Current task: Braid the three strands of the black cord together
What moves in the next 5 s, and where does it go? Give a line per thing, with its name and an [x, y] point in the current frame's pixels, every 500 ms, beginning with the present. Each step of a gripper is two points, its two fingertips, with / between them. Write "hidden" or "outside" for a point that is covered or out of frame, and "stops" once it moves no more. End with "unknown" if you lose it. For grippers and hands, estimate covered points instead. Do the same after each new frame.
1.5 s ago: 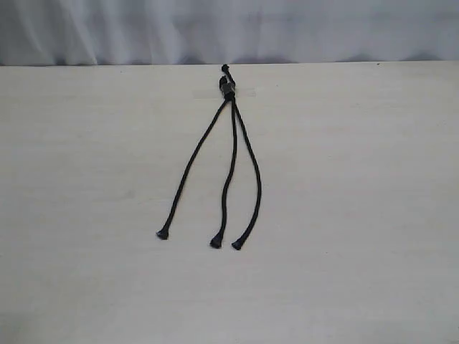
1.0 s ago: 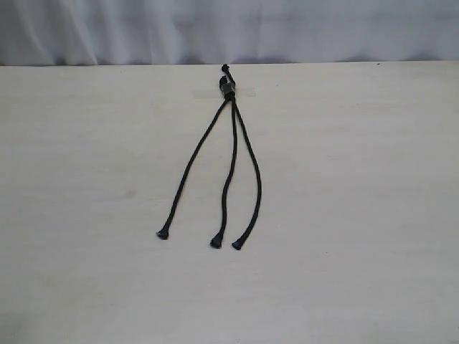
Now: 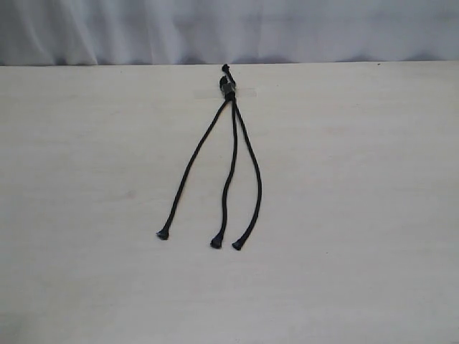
black three-strand cord: [224, 163] [224, 163] [224, 163] [224, 163] [224, 163] [224, 163] [217, 161] [210, 160] [207, 159] [212, 158] [224, 154]
robot's left gripper: outside outside outside outside outside outside [40, 182]/[40, 182] [43, 177]/[43, 177] [43, 176]/[43, 176] [53, 171]/[53, 171] [128, 205]/[128, 205]
robot's right gripper: outside [440, 213]/[443, 214] [366, 187]/[369, 187] [253, 190]/[256, 190] [211, 220]/[234, 215] [214, 225]/[236, 221] [189, 207]/[192, 207] [137, 205]/[149, 203] [153, 208]/[180, 201] [188, 207]/[191, 206] [266, 172]/[269, 171]

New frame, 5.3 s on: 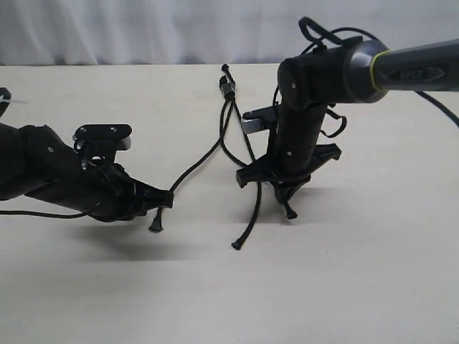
black three-strand cord: [229, 158] [227, 161] [226, 161] [226, 161] [226, 160] [224, 156] [225, 152] [231, 146] [231, 147] [226, 143] [225, 143]
robot's left gripper: [147, 210]/[147, 210] [152, 210]/[152, 210] [124, 182]/[124, 182] [114, 176]/[114, 176] [114, 177]/[114, 177] [114, 176]/[114, 176] [116, 153]/[116, 153] [130, 180]/[149, 186] [153, 207]/[155, 208] [190, 230]/[191, 230] [184, 229]/[197, 236]
robot's right gripper: [281, 199]/[283, 198] [249, 205]/[268, 202] [222, 220]/[244, 218] [225, 214]/[247, 212] [235, 217]/[239, 217] [156, 190]/[159, 190] [248, 191]/[251, 191] [272, 184]/[275, 185] [267, 183]/[270, 184] [215, 141]/[218, 143] [195, 139]/[197, 140]

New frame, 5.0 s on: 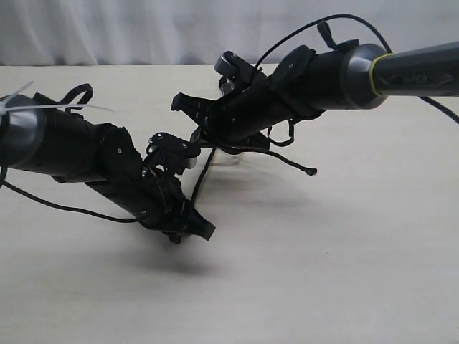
black three-strand cord: [225, 143] [225, 145] [227, 152] [226, 154] [225, 156] [228, 156] [231, 156] [235, 155] [236, 155] [232, 162] [230, 165]
robot's left gripper: [184, 229]/[197, 236] [173, 239]/[200, 253] [116, 195]/[145, 203] [110, 175]/[140, 181] [111, 163]/[141, 170] [131, 183]/[158, 192] [182, 206]/[197, 213] [192, 209]/[194, 209] [194, 215]/[196, 215] [209, 237]/[211, 238] [210, 241]/[230, 250]
robot's right gripper: [195, 139]/[197, 140] [194, 142]/[197, 143] [187, 162]/[190, 163] [179, 177]/[205, 183] [174, 222]/[200, 220] [223, 211]/[226, 210] [248, 207]/[250, 207] [287, 172]/[290, 171] [299, 194]/[301, 193] [251, 240]/[253, 240] [239, 238]/[248, 239]

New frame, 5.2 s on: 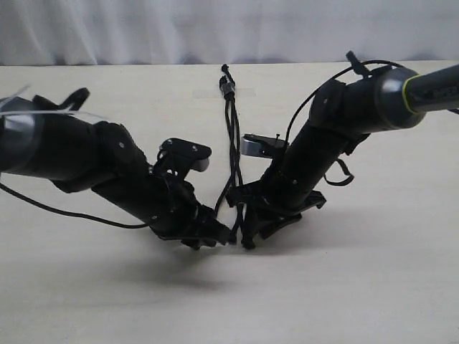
robot's left gripper: [200, 233]/[225, 243] [81, 188]/[81, 188] outside outside outside outside outside outside outside stops
robot's right gripper: [242, 236]/[260, 236] [323, 187]/[325, 187] [398, 192]/[401, 191] outside outside outside outside stops

